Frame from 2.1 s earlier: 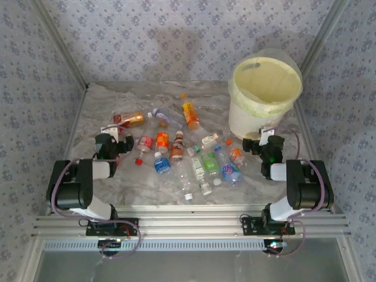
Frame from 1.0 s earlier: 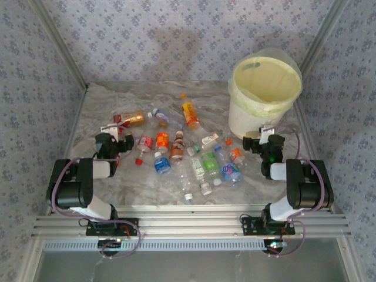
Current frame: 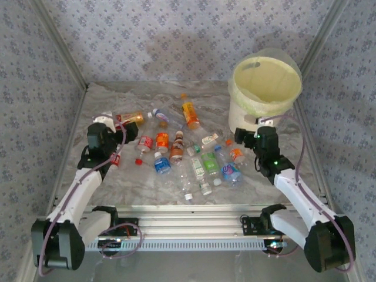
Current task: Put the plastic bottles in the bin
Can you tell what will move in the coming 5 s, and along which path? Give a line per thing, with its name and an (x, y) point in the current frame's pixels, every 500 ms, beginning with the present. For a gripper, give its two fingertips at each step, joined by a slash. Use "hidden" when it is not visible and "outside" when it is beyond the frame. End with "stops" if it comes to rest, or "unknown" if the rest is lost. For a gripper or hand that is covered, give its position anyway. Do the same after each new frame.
lime-green label bottle: (211, 165) (211, 165) (211, 165) (210, 165) (208, 166) (205, 166) (204, 167) stops
clear bottle with white and green label: (200, 175) (200, 175) (200, 175) (200, 175) (198, 176) (196, 176) (194, 177) stops
robot's left gripper: (113, 127)/(133, 123) (155, 124)/(170, 130) (181, 112)/(193, 120) (189, 112)/(200, 121) (183, 115)/(196, 126) (182, 116)/(195, 126) (182, 118)/(196, 128) (183, 118)/(196, 129) (184, 119)/(197, 130) (182, 117)/(196, 128) (182, 115)/(196, 126)
robot's right gripper: (241, 129)/(262, 132) (231, 157)/(248, 157) (237, 162)/(253, 163) (236, 156)/(252, 159) (233, 156)/(249, 159) (231, 156)/(248, 159) (230, 158)/(246, 161) (231, 158)/(244, 159) (234, 156)/(248, 158) (230, 160)/(243, 161) (232, 156)/(242, 157)

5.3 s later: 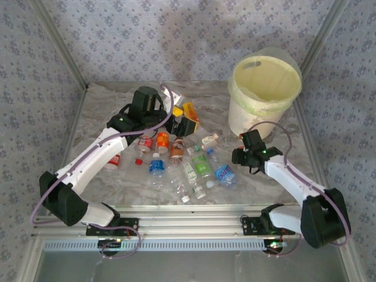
small orange-capped bottle: (241, 149) (246, 144) (248, 132) (251, 101) (266, 68) (274, 71) (268, 81) (263, 88) (259, 91) hidden hidden
robot's left gripper: (183, 114)/(197, 124) (182, 113)/(196, 124) (183, 116)/(196, 127) (184, 118)/(194, 132) (179, 116)/(191, 131) (178, 115)/(190, 129) (180, 119)/(193, 133) stops
robot's right gripper: (236, 157)/(247, 158) (240, 157)/(251, 159) (237, 143)/(247, 143) (237, 111)/(248, 111) (256, 77)/(268, 79) (266, 78)/(277, 81) (261, 88)/(272, 91) (257, 97)/(268, 100) (253, 102)/(263, 104) (251, 101)/(264, 104) (250, 98)/(266, 102)

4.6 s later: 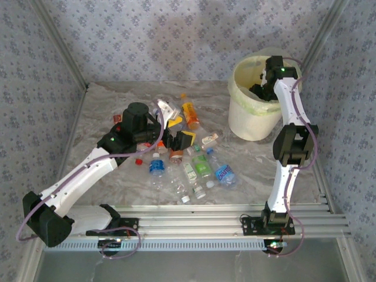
lime-green label bottle: (202, 168) (202, 168) (202, 168) (202, 168) (202, 168) (202, 168) (202, 168) (203, 167) (203, 166) (203, 164) (210, 152)
robot's right gripper: (251, 101)/(264, 104) (251, 96)/(266, 100) (258, 81)/(273, 86) (246, 93)/(262, 94) (227, 136)/(243, 133) (216, 165)/(231, 160) (201, 170)/(214, 167) (200, 172)/(213, 169) (199, 172)/(213, 168) (200, 171)/(211, 167) (205, 162)/(215, 159)

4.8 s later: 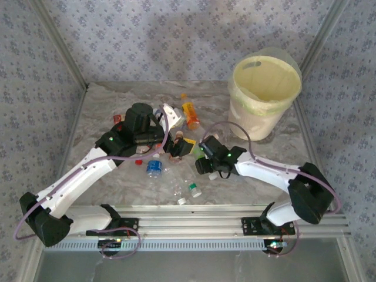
lime-green label bottle: (203, 159) (219, 141) (239, 112) (260, 80) (264, 74) (260, 84) hidden hidden hidden hidden hidden
robot's left gripper: (183, 124)/(195, 142) (184, 122)/(195, 140) (183, 120)/(194, 137) (179, 114)/(189, 130) (177, 113)/(187, 129) (177, 115)/(187, 130) (179, 118)/(189, 134) (180, 119)/(190, 135) (180, 120)/(191, 137) (175, 117)/(188, 135) (160, 133)/(175, 149)
robot's right gripper: (200, 166)/(211, 162) (213, 153)/(225, 151) (231, 118)/(243, 117) (255, 81)/(268, 83) (257, 78)/(269, 80) (254, 91)/(265, 93) (251, 95)/(266, 98) (253, 88)/(270, 92) (260, 77)/(278, 81) (236, 103)/(255, 102) (221, 135)/(239, 132)

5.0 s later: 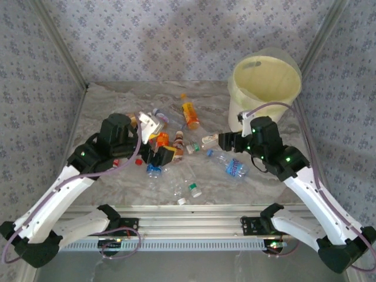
clear bottle with white and green label: (189, 178) (189, 178) (189, 178) (189, 178) (190, 177) (197, 174) (207, 167) (218, 161) (232, 141) (244, 114) (258, 89)
robot's left gripper: (160, 134)/(175, 150) (148, 151)/(164, 166) (148, 149)/(164, 164) (148, 149)/(164, 164) (148, 149)/(164, 164) (148, 149)/(164, 164) (157, 147)/(171, 162) (174, 132)/(185, 148) (187, 124)/(195, 139) stops
robot's right gripper: (221, 135)/(239, 132) (201, 157)/(217, 152) (185, 171)/(200, 165) (179, 176)/(194, 170) (182, 174)/(196, 168) (187, 175)/(199, 170) (191, 168)/(203, 163) (207, 157)/(220, 153) (221, 137)/(235, 134) (234, 107)/(249, 105) (252, 78)/(268, 78)

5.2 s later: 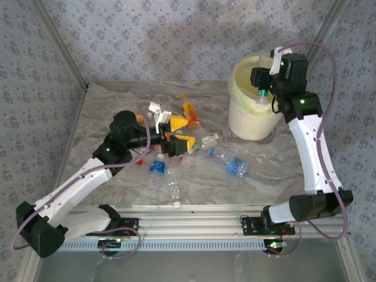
clear bottle with white and green label: (263, 79) (271, 73) (264, 84) hidden hidden hidden hidden hidden hidden hidden hidden
robot's left gripper: (188, 123)/(194, 139) (185, 125)/(193, 140) (185, 127)/(193, 143) (186, 130)/(194, 146) (186, 131)/(194, 147) (187, 132)/(196, 149) (188, 133)/(196, 149) (186, 134)/(195, 151) (172, 138)/(185, 154) (157, 159)/(169, 176) (153, 164)/(164, 182)
robot's right gripper: (257, 71)/(272, 72) (264, 67)/(279, 69) (255, 82)/(268, 85) (252, 98)/(264, 101) (250, 100)/(265, 104) (251, 95)/(267, 100) (254, 85)/(271, 91) (256, 87)/(274, 92) (236, 114)/(255, 113) (207, 153)/(224, 149) (178, 172)/(196, 166)

